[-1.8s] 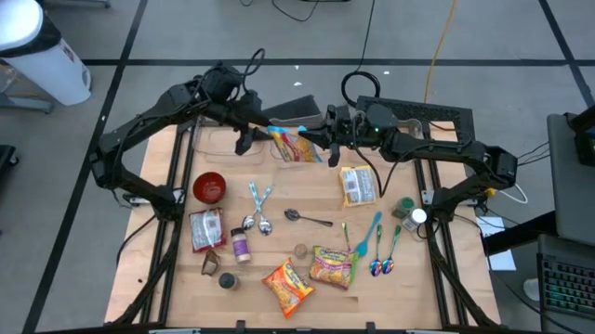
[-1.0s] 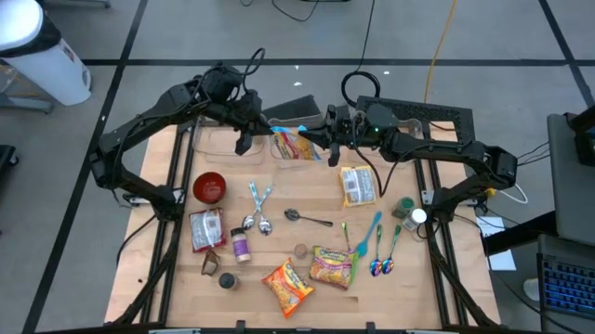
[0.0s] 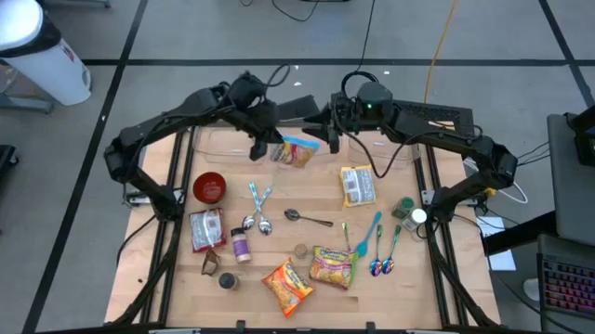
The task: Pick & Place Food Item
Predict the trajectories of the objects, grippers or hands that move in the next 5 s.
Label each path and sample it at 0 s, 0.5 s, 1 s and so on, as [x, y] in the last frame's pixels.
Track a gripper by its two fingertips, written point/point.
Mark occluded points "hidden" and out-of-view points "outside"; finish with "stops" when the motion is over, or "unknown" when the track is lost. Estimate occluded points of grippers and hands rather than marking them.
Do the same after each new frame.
blue and yellow snack packet: [295, 151] [300, 150] [306, 149] [306, 150] [307, 150] [308, 146] [327, 121] [367, 111] [389, 120] [401, 131] [408, 135]
robot's left gripper: [285, 143]/[285, 143] [294, 143]/[294, 143] [297, 139]/[297, 139] [297, 139]/[297, 140] [296, 134]/[297, 137] [293, 109]/[294, 118] [259, 64]/[265, 74] [251, 61]/[258, 69] [250, 68]/[256, 76] [261, 75]/[267, 82] [266, 77]/[272, 84]
robot's right gripper: [303, 131]/[304, 122] [303, 140]/[305, 132] [304, 144]/[306, 137] [306, 142]/[306, 141] [306, 141]/[306, 141] [307, 136]/[307, 136] [332, 103]/[332, 103] [375, 97]/[375, 97] [396, 112]/[396, 112] [409, 124]/[409, 124] [416, 130]/[416, 130]

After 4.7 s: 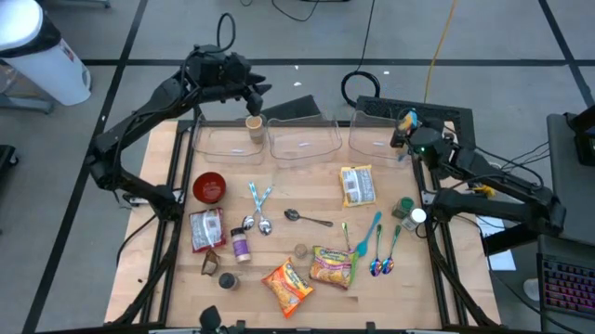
blue and yellow snack packet: [405, 135] [409, 136] [413, 137] [414, 139] [414, 142] stops
robot's left gripper: [265, 78]/[271, 85] [267, 77]/[272, 84] [267, 77]/[273, 84] [267, 77]/[273, 84] [267, 77]/[273, 84] [267, 78]/[273, 84] [267, 78]/[273, 84] [267, 77]/[273, 84] [267, 77]/[273, 84] [273, 86]/[278, 93] [274, 135]/[276, 145]
robot's right gripper: [412, 126]/[412, 126] [417, 133]/[417, 133] [422, 129]/[422, 129] [421, 132]/[421, 132] [418, 135]/[418, 135] [419, 138]/[419, 138] [418, 139]/[418, 139] [416, 138]/[420, 139] [417, 126]/[422, 125] [384, 111]/[388, 109] [346, 145]/[349, 143]

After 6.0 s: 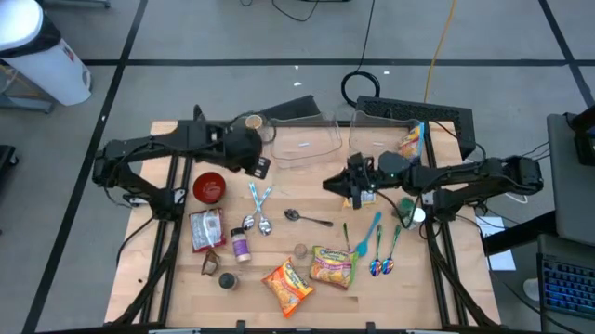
metal spoon with light blue handle: [260, 211] [260, 211] [260, 211] [260, 211] [259, 211] [259, 207] [268, 181] [271, 138] [280, 124] [293, 121] [298, 123]
robot's left gripper: [247, 164]/[256, 167] [236, 192]/[245, 194] [252, 194]/[260, 194] [251, 193]/[259, 192] [253, 198]/[261, 198] [260, 195]/[262, 195] [276, 165]/[278, 166] [274, 111]/[276, 112] [289, 114]/[291, 115] [301, 112]/[303, 114] [310, 115]/[311, 116]
robot's right gripper: [323, 187]/[322, 184] [326, 211]/[325, 208] [326, 211]/[325, 207] [325, 207]/[325, 203] [325, 208]/[325, 204] [326, 207]/[326, 204] [325, 207]/[325, 203] [323, 194]/[322, 190] [323, 172]/[323, 169] [324, 170]/[325, 167] [327, 170]/[328, 168]

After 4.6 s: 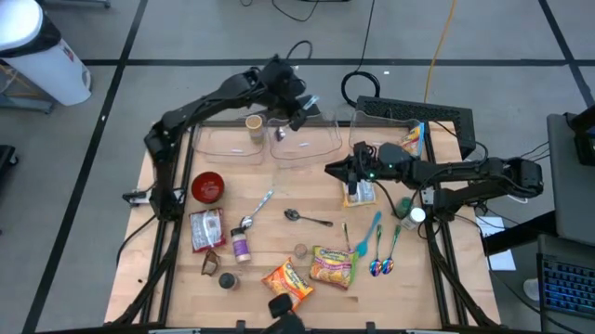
metal spoon with light blue handle: [295, 120] [298, 123] [301, 137] [301, 141] [301, 145] [301, 146] stops
robot's left gripper: [305, 110]/[306, 112] [310, 118]/[311, 119] [313, 132]/[314, 134] [313, 140]/[314, 141] [311, 144]/[312, 146] [311, 142]/[312, 145] [311, 141]/[312, 145] [312, 129]/[314, 133] [327, 74]/[329, 78] [327, 96]/[329, 101] [342, 158]/[343, 162]
robot's right gripper: [325, 169]/[326, 167] [327, 171]/[328, 169] [328, 172]/[329, 170] [329, 173]/[330, 171] [329, 174]/[331, 172] [329, 174]/[331, 172] [329, 174]/[331, 172] [329, 174]/[331, 172] [330, 179]/[332, 177] [330, 193]/[331, 191] [331, 206]/[332, 203]

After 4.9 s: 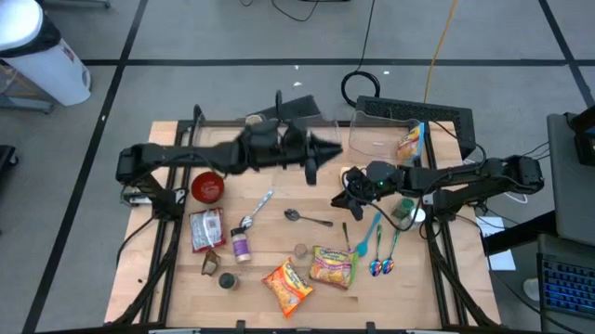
robot's left gripper: [341, 147]/[343, 151] [317, 192]/[318, 198] [264, 204]/[267, 209] [257, 203]/[261, 207] [255, 211]/[258, 214] [254, 199]/[258, 202] [252, 196]/[261, 205] [250, 205]/[259, 213] [249, 206]/[258, 215] [249, 213]/[256, 221] [251, 217]/[252, 218]

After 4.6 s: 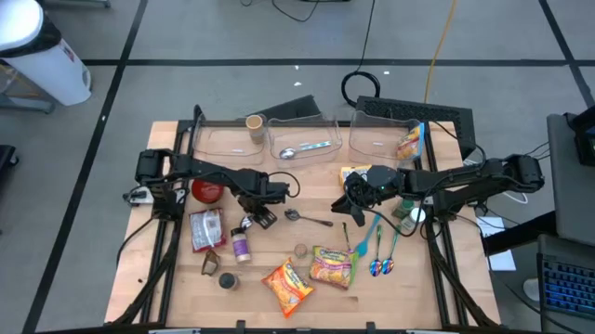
metal spoon with light blue handle: [256, 211] [253, 209] [255, 204] [269, 203] [280, 204] [286, 207] [292, 210] [293, 207] [293, 202] [295, 203] [301, 185]
robot's left gripper: [249, 214]/[255, 221] [251, 216]/[252, 216] [251, 208]/[251, 208] [277, 207]/[277, 208] [277, 208]/[277, 208] [282, 213]/[283, 214] [290, 215]/[290, 215] [290, 212]/[291, 212] [295, 199]/[296, 200] [308, 159]/[307, 161] [305, 137]/[304, 140]
robot's right gripper: [331, 210]/[331, 207] [331, 210]/[331, 206] [330, 209]/[331, 206] [327, 206]/[327, 203] [320, 210]/[319, 204] [310, 198]/[307, 186] [306, 198]/[303, 188] [307, 195]/[306, 194] [308, 196]/[308, 194] [312, 197]/[311, 196] [319, 183]/[319, 182]

